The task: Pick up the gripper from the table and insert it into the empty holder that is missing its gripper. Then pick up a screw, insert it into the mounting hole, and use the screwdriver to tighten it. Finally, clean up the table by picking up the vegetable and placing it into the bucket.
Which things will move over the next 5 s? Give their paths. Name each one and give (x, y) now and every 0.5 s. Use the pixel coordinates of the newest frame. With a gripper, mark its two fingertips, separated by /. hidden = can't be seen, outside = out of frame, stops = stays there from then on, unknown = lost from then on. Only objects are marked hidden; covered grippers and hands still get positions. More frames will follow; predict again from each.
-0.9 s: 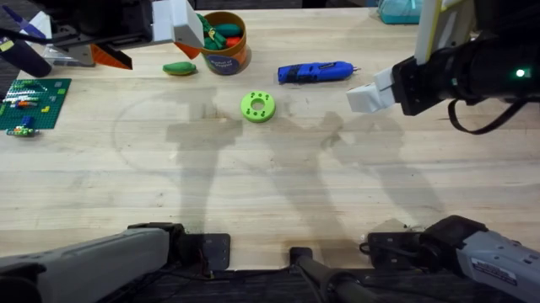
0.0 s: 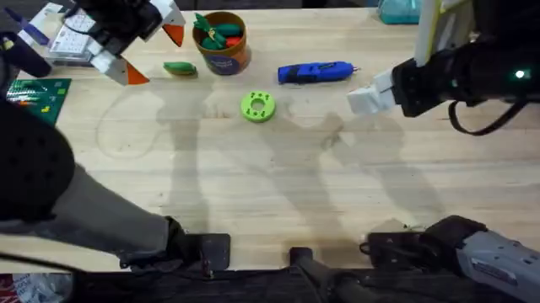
toy corn cob with green husk: (180, 68) (180, 69) (180, 69) (181, 70) hidden hidden hidden (219, 24) (225, 31) stops
left gripper: (149, 81)/(181, 47) (159, 81)/(181, 53) (168, 80)/(182, 58) (178, 80)/(183, 64) outside outside outside (210, 23)/(229, 22) (200, 35)/(237, 31) (148, 8)/(197, 8) (121, 28)/(175, 21)

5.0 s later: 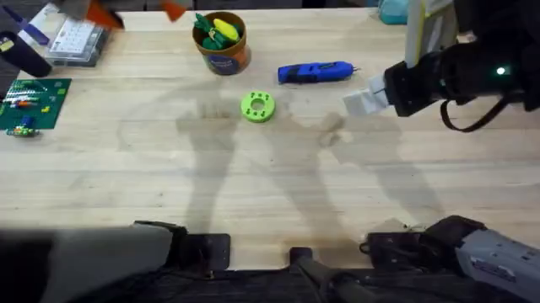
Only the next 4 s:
left gripper: (121, 28)/(175, 21) (125, 91)/(183, 82) (118, 100)/(177, 91) (118, 105)/(177, 96) (118, 105)/(177, 96) (121, 106)/(181, 96) (134, 110)/(189, 98) (138, 104)/(187, 92) (141, 96)/(190, 89)
right gripper: (351, 98)/(399, 74) (351, 98)/(399, 74) (351, 98)/(399, 74) (351, 98)/(399, 74) (351, 98)/(399, 74) (353, 99)/(401, 76) (364, 96)/(416, 77) (378, 96)/(430, 82) (389, 98)/(440, 88)

